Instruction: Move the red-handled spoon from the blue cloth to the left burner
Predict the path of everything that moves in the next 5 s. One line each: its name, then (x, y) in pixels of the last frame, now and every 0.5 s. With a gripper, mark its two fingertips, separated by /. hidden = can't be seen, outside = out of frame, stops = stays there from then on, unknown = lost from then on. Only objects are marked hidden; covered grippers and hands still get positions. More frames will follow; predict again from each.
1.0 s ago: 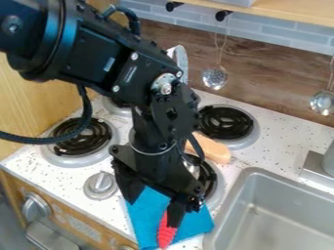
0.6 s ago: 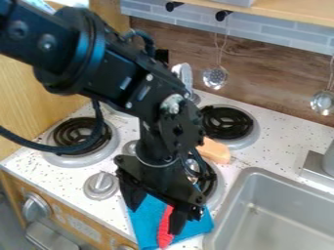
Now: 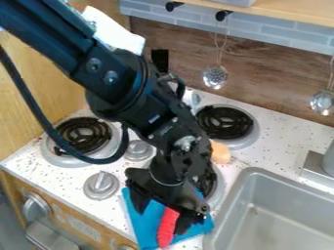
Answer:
red-handled spoon: (177, 203) (177, 203) (177, 203) (177, 203) (177, 203) (174, 197) (164, 166) (141, 132) (147, 129) (127, 129) (107, 129)
black robot gripper: (140, 213)/(178, 234) (126, 219)/(164, 237) (134, 223)/(171, 243) (146, 222)/(179, 239) (159, 221)/(181, 233) (157, 217)/(177, 227) (144, 188)/(165, 196) (122, 156)/(142, 163) (128, 148)/(145, 156) (107, 146)/(125, 154) (87, 144)/(104, 152)

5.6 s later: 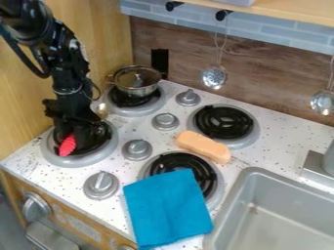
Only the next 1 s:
red-handled spoon: (82, 128) (92, 136) (109, 143)
black robot gripper: (62, 142)/(80, 149) (72, 150)/(89, 157) (91, 156)/(107, 163)

